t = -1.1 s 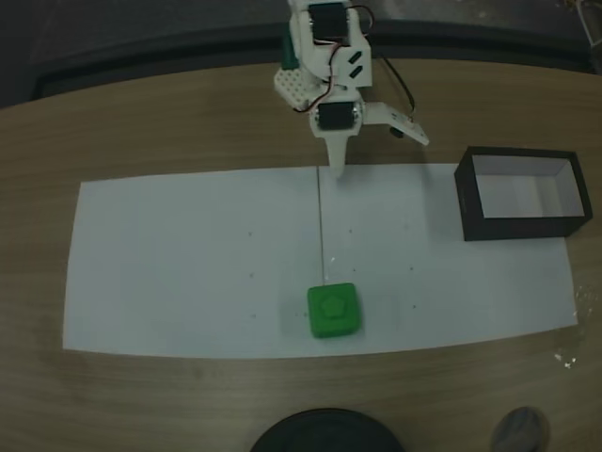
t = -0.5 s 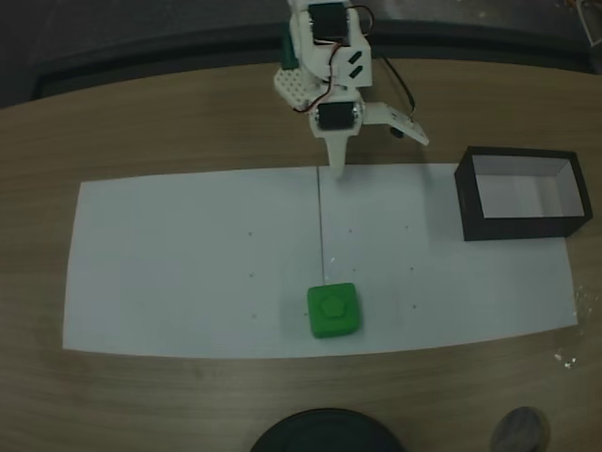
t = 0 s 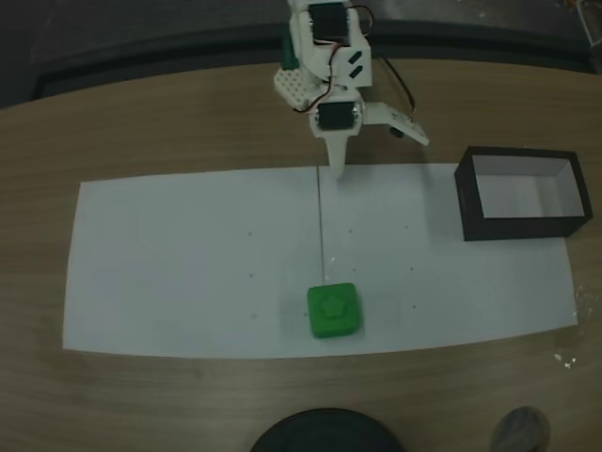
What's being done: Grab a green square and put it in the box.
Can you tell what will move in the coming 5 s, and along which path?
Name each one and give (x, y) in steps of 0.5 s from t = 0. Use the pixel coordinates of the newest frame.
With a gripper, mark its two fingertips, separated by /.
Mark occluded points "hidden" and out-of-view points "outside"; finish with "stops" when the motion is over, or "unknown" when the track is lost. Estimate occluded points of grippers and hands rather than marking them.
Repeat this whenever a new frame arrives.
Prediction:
green cube: (334, 310) (334, 310) (334, 310) (334, 310) (334, 310) (334, 310) (334, 308) (375, 261) (479, 164) (538, 127) (535, 163)
white robot gripper: (337, 177)/(336, 172) (337, 177)/(336, 172) (340, 178)/(339, 174) (348, 181)/(346, 178) (351, 199)/(350, 191) (339, 276)/(340, 244) (329, 339)/(331, 289) (376, 281)/(369, 249) (493, 171)/(464, 157) (560, 127)/(520, 124) (557, 165)/(520, 162)

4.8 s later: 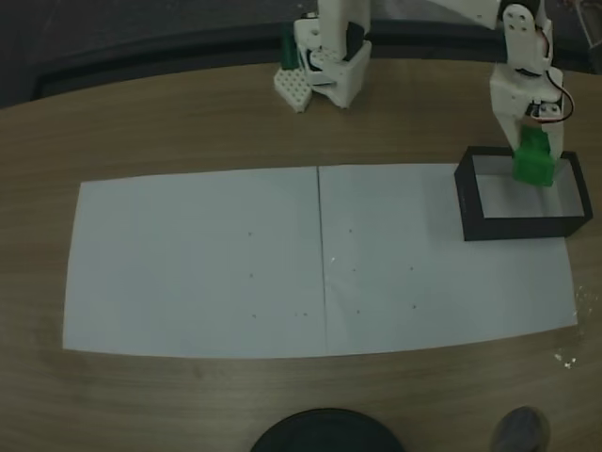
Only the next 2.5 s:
green cube: (534, 159) (536, 169) (513, 191) stops
white robot gripper: (556, 160)/(519, 157) (560, 172)/(521, 169) (530, 147)/(520, 146) (392, 93)/(389, 96) (309, 109)/(309, 110) (309, 180)/(309, 175)

